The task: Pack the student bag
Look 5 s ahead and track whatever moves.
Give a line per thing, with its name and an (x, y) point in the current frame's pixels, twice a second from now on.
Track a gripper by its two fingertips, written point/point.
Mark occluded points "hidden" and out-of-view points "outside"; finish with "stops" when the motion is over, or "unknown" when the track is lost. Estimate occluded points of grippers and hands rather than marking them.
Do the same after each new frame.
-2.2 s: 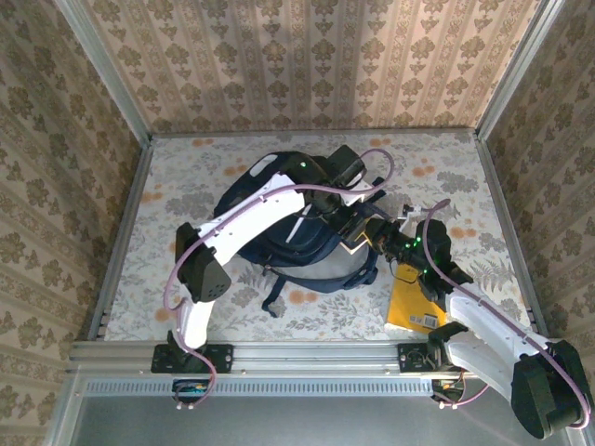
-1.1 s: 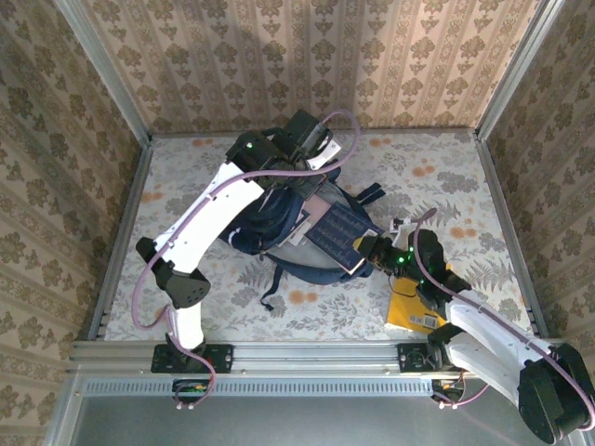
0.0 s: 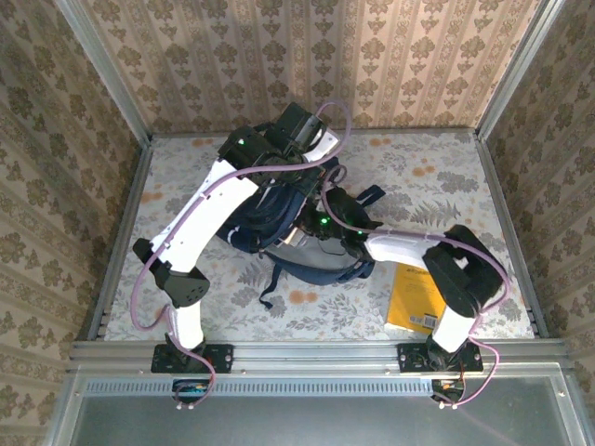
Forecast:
navy backpack: (291, 209) (281, 205) (275, 198) (268, 197) stops
yellow book: (418, 295) (418, 295) (418, 295) (418, 295) (413, 290) (383, 274) (376, 270) (368, 272) (360, 272) (362, 268) (369, 257)
robot's left gripper: (314, 175)/(314, 176) (301, 164)/(301, 164) (300, 163)/(300, 163) (317, 190)/(331, 193) (327, 219)/(341, 224) (337, 248)/(350, 251) (340, 257)/(354, 259) (342, 266)/(356, 268) (336, 266)/(348, 267) (341, 266)/(352, 268) (338, 242)/(351, 242)
robot's right gripper: (288, 215)/(290, 217) (265, 204)/(282, 212) (320, 224)/(338, 225) (401, 260)/(402, 260) (411, 280)/(412, 280) (366, 258)/(370, 261) (388, 254)/(407, 266) (375, 261)/(393, 272) (368, 264)/(380, 276) (361, 258)/(368, 265) (371, 252)/(374, 254)

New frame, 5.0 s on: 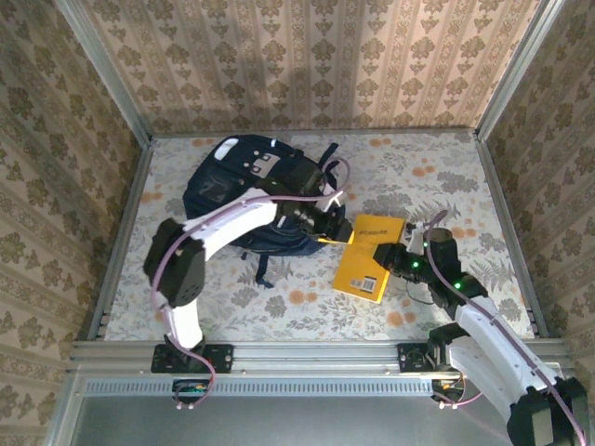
yellow book: (369, 257) (359, 221) (355, 218) (353, 217) (351, 217) (349, 221) (347, 226) (346, 210) (345, 188) (345, 170) (345, 167)
robot's left gripper: (338, 241)/(351, 242) (320, 205)/(332, 207) (309, 193)/(320, 196) (317, 202)/(328, 208) (330, 205)/(335, 207) (333, 209)/(334, 210) (334, 217)/(334, 218) (336, 216)/(336, 217) (322, 176)/(323, 175) (330, 170)/(331, 169) (329, 167)/(330, 166)
robot's right gripper: (371, 251)/(374, 253) (362, 218)/(364, 218) (360, 216)/(361, 215) (357, 215)/(358, 214) (354, 214)/(356, 214) (354, 219)/(355, 219) (354, 222)/(355, 221) (353, 219)/(358, 218) (365, 213)/(371, 216) (361, 202)/(365, 205) (364, 197)/(367, 201)

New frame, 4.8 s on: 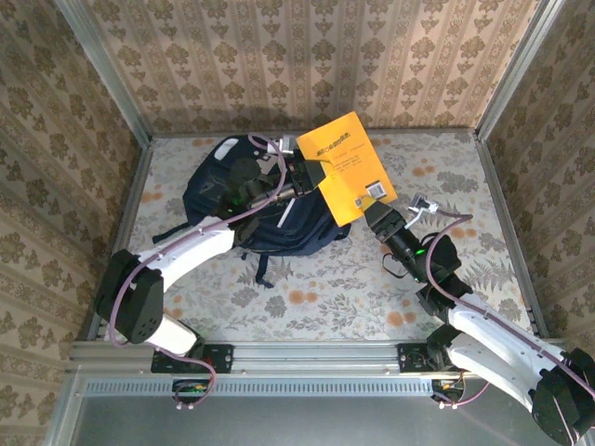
navy backpack: (265, 197) (265, 197) (265, 197) (265, 197) (265, 197) (265, 197) (265, 197) (267, 198) (271, 203) (276, 209) (281, 215)
yellow book: (347, 169) (342, 164) (338, 159) (366, 174) (388, 201) (389, 217) (387, 220) (382, 224) (373, 221) (363, 215) (353, 210)
robot's left gripper: (331, 168)/(332, 167) (328, 165)/(329, 164) (323, 162)/(324, 161) (315, 177)/(324, 170) (297, 172)/(317, 171) (297, 192)/(309, 191) (305, 199)/(312, 198) (305, 191)/(305, 191) (301, 179)/(302, 179) (316, 192)/(334, 199) (321, 203)/(340, 214)
robot's right gripper: (364, 198)/(368, 202) (360, 194)/(362, 197) (355, 184)/(356, 185) (376, 189)/(377, 191) (400, 225)/(404, 226) (399, 235)/(402, 235) (398, 236)/(401, 237) (395, 238)/(398, 238) (377, 233)/(379, 234) (365, 219)/(365, 222) (364, 219)/(365, 222)

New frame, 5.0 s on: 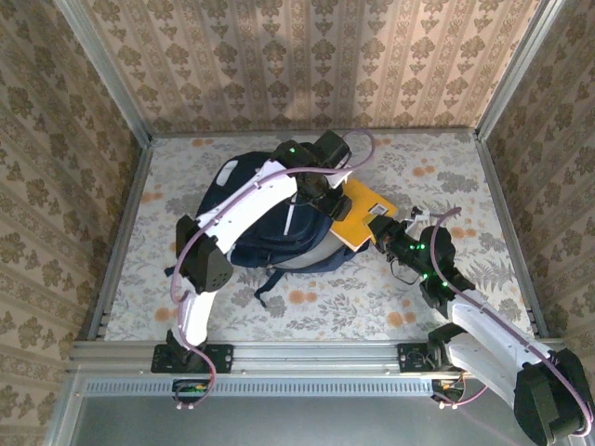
navy backpack: (281, 215) (275, 213) (270, 212) (268, 212) (269, 212) (270, 212) (271, 213) (273, 215) (277, 217) (286, 218) (293, 218)
yellow book: (353, 210) (353, 222) (352, 233) (339, 229) (318, 215) (307, 219) hidden hidden hidden hidden hidden
robot's left gripper: (321, 203)/(340, 214) (331, 206)/(332, 206) (294, 175)/(295, 175) (294, 181)/(294, 181) (294, 181)/(294, 181) (291, 180)/(292, 180) (310, 190)/(310, 190) (306, 184)/(307, 184) (310, 187)/(310, 188) (348, 203)/(348, 203) (344, 186)/(357, 182)
robot's right gripper: (364, 219)/(365, 222) (366, 219)/(366, 222) (369, 242)/(370, 245) (359, 238)/(360, 241) (332, 214)/(333, 217) (324, 225)/(326, 228) (286, 212)/(289, 214) (271, 203)/(281, 212) (317, 224)/(333, 227) (366, 223)/(383, 226) (336, 248)/(353, 244)

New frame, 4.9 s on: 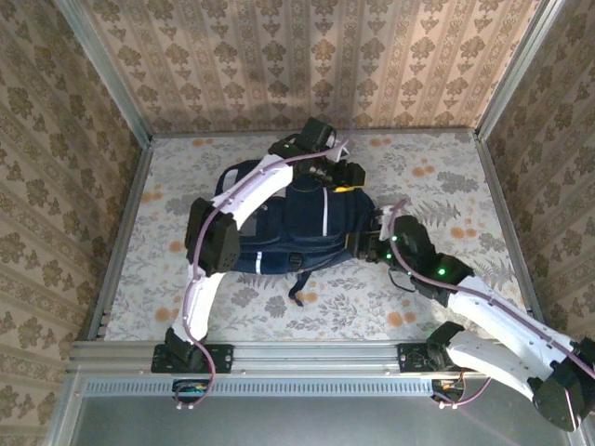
robot's left gripper: (353, 187)/(365, 185) (275, 167)/(290, 161) (253, 188)/(268, 179) (243, 197)/(258, 186) (243, 197)/(258, 187) (243, 197)/(257, 186) (242, 214)/(257, 201) (250, 253)/(264, 235) (254, 257)/(268, 239) stops
robot's right gripper: (349, 237)/(367, 235) (300, 274)/(322, 262) (298, 272)/(321, 258) (348, 248)/(366, 244) (322, 275)/(332, 269) (307, 269)/(320, 264) (326, 262)/(327, 261) (321, 264)/(321, 264) (323, 264)/(323, 264) (324, 267)/(328, 265) (328, 268)/(329, 268)

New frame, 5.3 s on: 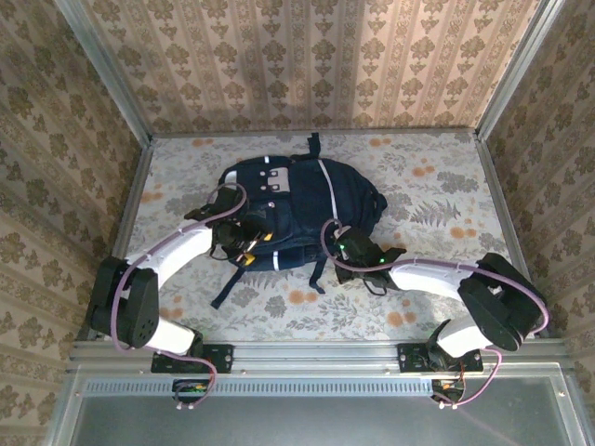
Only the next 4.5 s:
navy backpack: (299, 211) (300, 203) (297, 196) (298, 194) (303, 190) (308, 186) stops
robot's left gripper: (252, 256)/(266, 239) (239, 230)/(254, 215) (231, 244)/(245, 226) (256, 250)/(268, 232) (265, 236)/(266, 235) (283, 227)/(284, 227) (291, 225)/(291, 224) stops
robot's right gripper: (340, 263)/(341, 262) (330, 264)/(331, 264) (285, 261)/(286, 261) (297, 261)/(298, 261) (313, 263)/(322, 260) (327, 258)/(340, 255) (324, 249)/(337, 248) (354, 231)/(364, 234) (348, 233)/(359, 234) (343, 238)/(352, 238)

